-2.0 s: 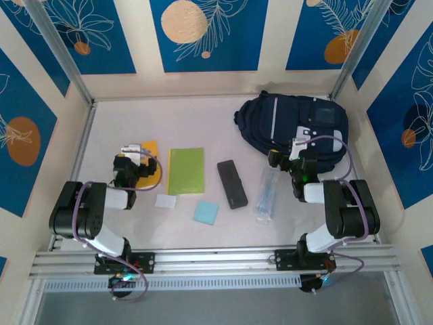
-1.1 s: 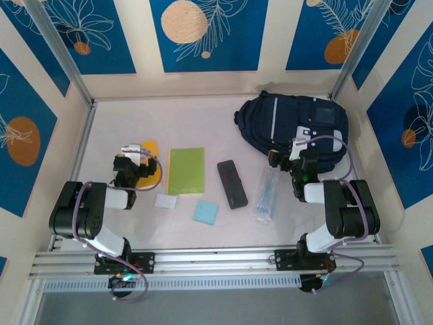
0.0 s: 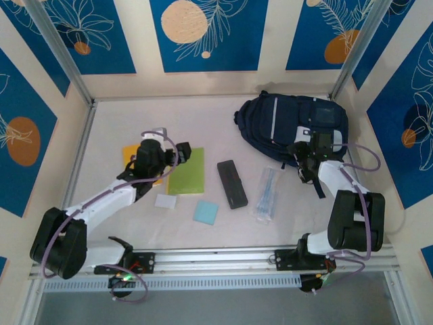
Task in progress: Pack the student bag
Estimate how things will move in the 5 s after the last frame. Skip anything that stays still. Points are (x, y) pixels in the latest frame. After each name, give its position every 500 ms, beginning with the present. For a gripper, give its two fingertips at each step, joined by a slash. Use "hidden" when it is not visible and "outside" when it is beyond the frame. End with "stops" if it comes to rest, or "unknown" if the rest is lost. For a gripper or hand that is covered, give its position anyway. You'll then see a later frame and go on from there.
navy backpack: (293, 131) (291, 127) (277, 124) (264, 125) (258, 125) (254, 124) (249, 123) (244, 122) stops
robot's left gripper: (165, 147)/(186, 144) (203, 158)/(218, 161) (236, 156)/(248, 164) (249, 159)/(259, 166) (248, 151)/(254, 155) (227, 149)/(227, 149) (231, 153)/(232, 153) (241, 148)/(247, 152) (238, 138)/(243, 141) (239, 142)/(239, 142) (210, 142)/(210, 142)
robot's right gripper: (292, 151)/(301, 172) (295, 156)/(295, 158) (278, 144)/(278, 145) (264, 149)/(264, 149) (256, 145)/(256, 146) (265, 143)/(265, 143) (263, 139)/(264, 140) (252, 138)/(252, 138) (246, 136)/(246, 136) (250, 135)/(250, 136) (258, 134)/(258, 135)

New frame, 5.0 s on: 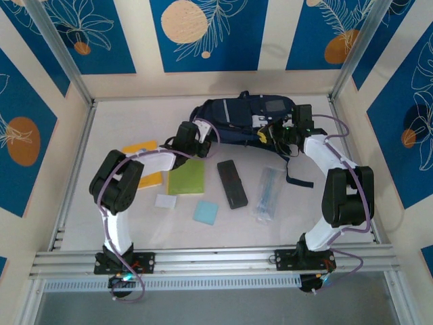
navy backpack: (243, 121) (235, 122) (231, 122) (230, 121) (233, 122) (240, 121) (249, 122) (252, 123) stops
robot's left gripper: (209, 142)/(209, 142) (223, 142)/(228, 145) (230, 135)/(237, 138) (232, 124)/(234, 124) (219, 136)/(219, 136) (197, 135)/(197, 135) (221, 147)/(222, 147) (240, 148)/(240, 148) (222, 146)/(222, 146) (206, 144)/(207, 144) (240, 150)/(240, 150)
robot's right gripper: (258, 134)/(258, 135) (247, 132)/(247, 133) (244, 124)/(244, 125) (241, 120)/(242, 121) (247, 125)/(247, 125) (256, 120)/(256, 121) (262, 114)/(271, 130) (245, 135)/(253, 155) (241, 140)/(241, 141) (249, 137)/(250, 138) (268, 130)/(277, 142)

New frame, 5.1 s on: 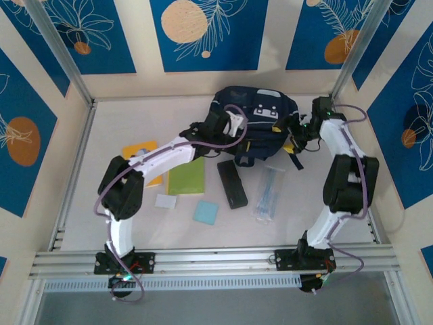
robot's left gripper: (249, 147)/(249, 147) (269, 153)/(269, 153) (253, 157)/(253, 157) (223, 137)/(223, 137) (222, 140)/(222, 140) (235, 152)/(235, 152) (240, 145)/(240, 145) (212, 135)/(212, 135) (209, 131)/(219, 130) (175, 142)/(191, 141) (165, 177)/(180, 175)
robot's right gripper: (273, 131)/(283, 146) (273, 142)/(279, 164) (266, 150)/(267, 152) (266, 145)/(267, 147) (270, 147)/(272, 149) (282, 130)/(288, 143) (270, 147)/(271, 149) (274, 145)/(275, 147) (273, 146)/(279, 159) (267, 157)/(280, 165) (218, 156)/(228, 159)

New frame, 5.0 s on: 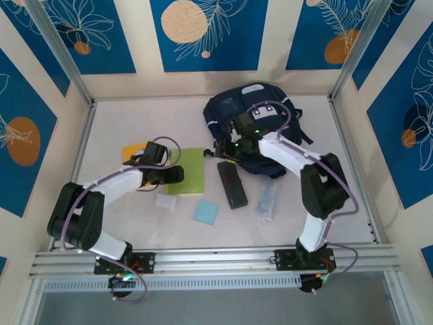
green notebook: (186, 171) (185, 171) (184, 171) (183, 171) (182, 169) (191, 165) (204, 153) (205, 153) (195, 145) (182, 135) (178, 132)
robot's left gripper: (165, 177)/(180, 175) (166, 180)/(180, 178) (167, 179)/(180, 177) (167, 179)/(180, 177) (167, 179)/(180, 177) (165, 171)/(180, 167) (182, 159)/(193, 151) (196, 154)/(199, 151) (185, 140)/(186, 140) (170, 127)/(170, 126) (166, 133)/(167, 132)
robot's right gripper: (218, 156)/(228, 159) (199, 164)/(205, 165) (198, 166)/(204, 168) (192, 164)/(198, 165) (191, 161)/(191, 162) (197, 154)/(197, 154) (214, 142)/(214, 142) (221, 146)/(221, 146) (215, 139)/(230, 151) (185, 149)/(196, 166) (184, 146)/(187, 153)

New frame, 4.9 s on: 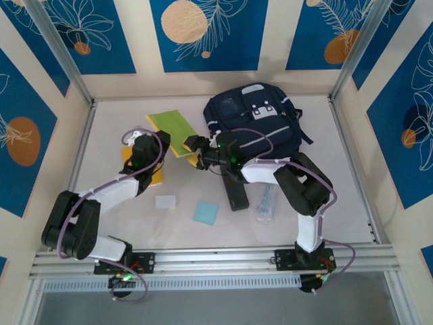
green notebook: (174, 133) (194, 128) (262, 111) (310, 121) (311, 124) (319, 124) (326, 126) (332, 132) (306, 138) (289, 140) (289, 139)
robot's left gripper: (167, 134)/(167, 133) (171, 143)/(177, 133) (212, 142)/(224, 141) (253, 143)/(263, 150) (261, 149)/(270, 156) (262, 154)/(262, 154) (263, 142)/(263, 142) (253, 133)/(253, 133) (250, 127)/(251, 128) (246, 130)/(255, 132) (248, 135)/(259, 140)
robot's right gripper: (183, 143)/(187, 155) (203, 138)/(203, 138) (269, 122)/(269, 123) (315, 134)/(315, 135) (314, 136)/(314, 136) (320, 135)/(320, 136) (334, 139)/(334, 139) (334, 144)/(334, 145) (308, 155)/(308, 156) (293, 144)/(293, 144) (292, 145)/(292, 145)

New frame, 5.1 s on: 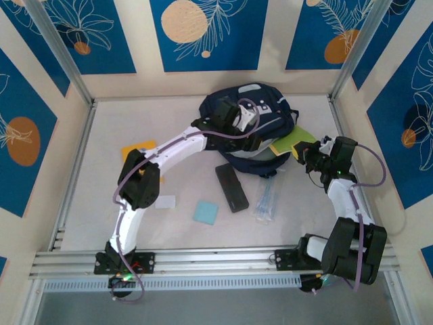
green notebook: (289, 139) (287, 141) (273, 139) (260, 137) (251, 135) (252, 141) (253, 143) hidden hidden hidden hidden
yellow picture book: (141, 165) (141, 165) (141, 165) (141, 165) (141, 165) (141, 165) (141, 165) (141, 165) (142, 165) (142, 165) (158, 159)
robot's left gripper: (249, 138)/(260, 144) (256, 151)/(257, 152) (258, 134)/(259, 134) (259, 124)/(260, 125) (254, 121)/(254, 121) (253, 127)/(254, 127) (253, 130)/(254, 130) (223, 129)/(239, 133) (145, 152)/(167, 147) (123, 174)/(142, 164) (140, 168)/(151, 162)
robot's right gripper: (292, 145)/(292, 146) (290, 146)/(290, 146) (280, 152)/(280, 152) (262, 145)/(262, 145) (251, 133)/(252, 135) (262, 138)/(267, 147) (264, 153)/(270, 158) (239, 163)/(248, 167) (201, 165)/(211, 167) (189, 164)/(198, 167) (182, 159)/(191, 160)

